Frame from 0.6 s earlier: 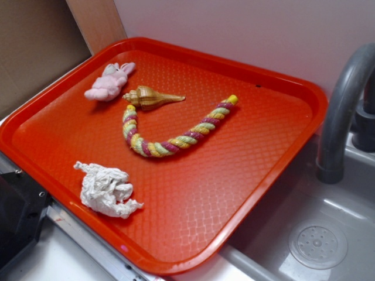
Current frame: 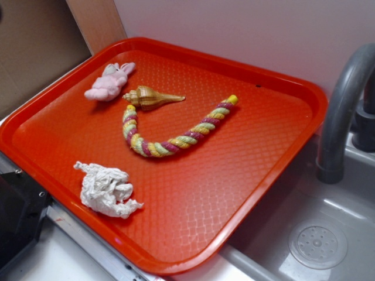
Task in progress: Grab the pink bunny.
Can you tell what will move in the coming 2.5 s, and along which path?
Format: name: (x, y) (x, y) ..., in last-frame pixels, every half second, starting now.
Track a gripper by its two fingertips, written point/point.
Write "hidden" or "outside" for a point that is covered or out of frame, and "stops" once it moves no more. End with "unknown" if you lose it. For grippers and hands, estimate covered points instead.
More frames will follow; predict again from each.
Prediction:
pink plush bunny: (110, 82) (110, 82) (110, 82) (110, 82) (113, 78) (100, 79)
robot's right gripper: outside (15, 16)/(58, 13) (54, 31)/(94, 32) (83, 60)/(120, 61) (99, 75)/(134, 79) (103, 79)/(126, 82)

